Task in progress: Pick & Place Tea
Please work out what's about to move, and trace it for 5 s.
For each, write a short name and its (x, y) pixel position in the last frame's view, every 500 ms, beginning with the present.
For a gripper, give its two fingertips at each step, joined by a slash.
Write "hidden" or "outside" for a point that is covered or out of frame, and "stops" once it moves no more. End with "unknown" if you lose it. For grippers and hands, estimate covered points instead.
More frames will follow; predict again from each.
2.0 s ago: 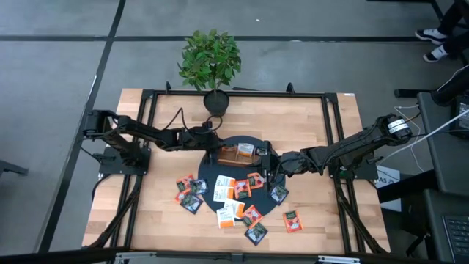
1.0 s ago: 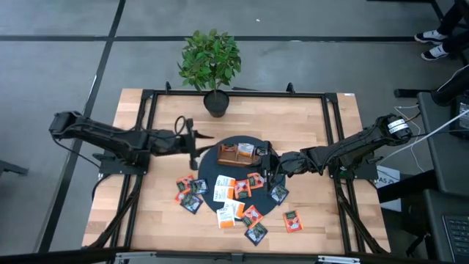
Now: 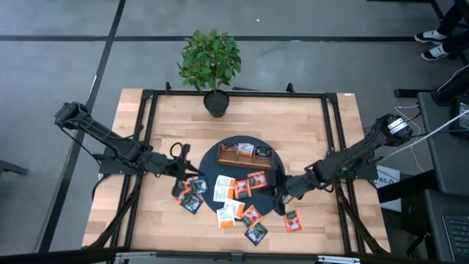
robot's right gripper: (259, 193)/(259, 193) (283, 200)/(283, 199) (295, 192)/(295, 191) (294, 188)/(295, 187) (291, 187)/(294, 184) (290, 190)/(294, 185) (285, 192)/(289, 187) (282, 195)/(287, 190) (283, 198)/(287, 194) (286, 197)/(288, 195) (286, 193)/(286, 193)

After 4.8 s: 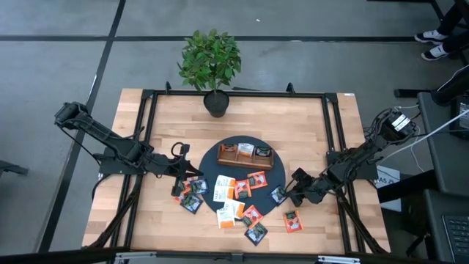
dark blue tea packet: (279, 195) (277, 192) (275, 188) (275, 181) (276, 174) (273, 168) (271, 159) (267, 155) (264, 153) stops
robot's left gripper: (204, 175)/(203, 175) (203, 174)/(203, 174) (203, 174)/(203, 175) (203, 172)/(203, 172) (205, 166)/(205, 166) (209, 154)/(209, 154) stops
robot's right gripper: (286, 193)/(286, 193) (284, 191)/(284, 191) (283, 187)/(283, 187) (284, 182)/(284, 182) (285, 175)/(285, 175) (283, 167)/(283, 167) (281, 161)/(281, 161) (275, 158)/(275, 158) (272, 150)/(272, 150) stops

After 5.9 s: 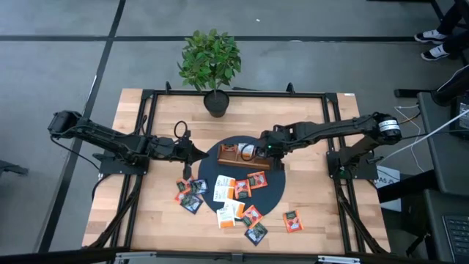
robot's left gripper: (209, 156)/(209, 156) (209, 156)/(209, 156) (209, 156)/(209, 156) (209, 156)/(209, 156) (209, 156)/(209, 156) (209, 156)/(209, 156) (209, 156)/(209, 156) (209, 156)/(209, 156) (209, 156)/(209, 156) (209, 155)/(209, 155) (208, 168)/(208, 168)
robot's right gripper: (270, 153)/(270, 153) (269, 152)/(269, 152) (269, 153)/(269, 153) (269, 153)/(269, 153) (268, 153)/(268, 153) (269, 154)/(269, 154) (269, 154)/(269, 153) (268, 155)/(269, 150) (269, 150)/(270, 143) (273, 145)/(273, 142) (272, 160)/(272, 160)

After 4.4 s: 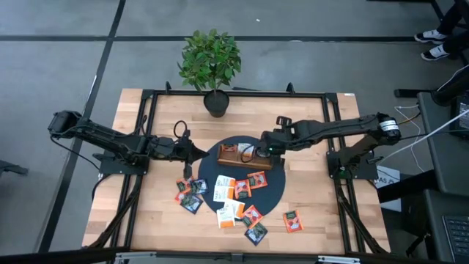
robot's left gripper: (209, 155)/(209, 155) (208, 164)/(208, 164) (208, 169)/(208, 169) (211, 177)/(211, 177) (224, 186)/(224, 187) (223, 201)/(224, 204) (216, 210)/(218, 213) (216, 215)/(218, 218) (214, 209)/(219, 213) (216, 210)/(222, 215) (218, 210)/(224, 214)
robot's right gripper: (272, 144)/(273, 140) (274, 157)/(274, 156) (266, 174)/(266, 174) (265, 174)/(265, 173) (265, 174)/(265, 173) (265, 175)/(265, 174) stops

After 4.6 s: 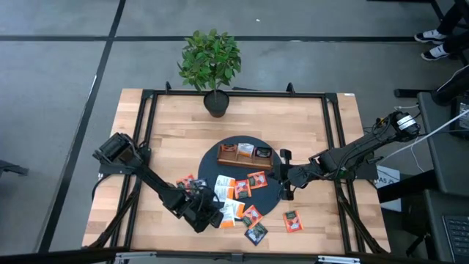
white and orange tea packet: (226, 218) (228, 219) (229, 219) (229, 219) (226, 220) (226, 221) (225, 209) (228, 196) (238, 192) (246, 177) (249, 166)
robot's left gripper: (217, 210)/(223, 214) (218, 211)/(224, 215) (221, 212)/(227, 216) (222, 211)/(224, 213) (222, 212)/(222, 212) (224, 214)/(224, 214) (222, 205)/(222, 205) (224, 189)/(224, 189) (235, 189)/(235, 189) (244, 173)/(244, 173) (245, 163)/(245, 163)
robot's right gripper: (268, 177)/(268, 176) (268, 177)/(268, 176) (268, 177)/(268, 176) (268, 177)/(268, 176) (268, 177)/(268, 176) (268, 177)/(268, 176) (268, 179)/(268, 178) (268, 181)/(268, 180) (270, 187)/(270, 187) (269, 190)/(269, 189) (270, 186)/(270, 185)

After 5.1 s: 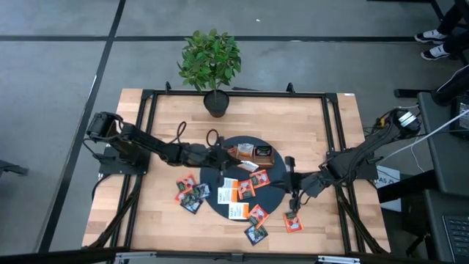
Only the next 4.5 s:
white and orange tea packet: (248, 166) (248, 161) (248, 156) (248, 152) stops
robot's left gripper: (243, 162)/(243, 162) (243, 150)/(243, 150) stops

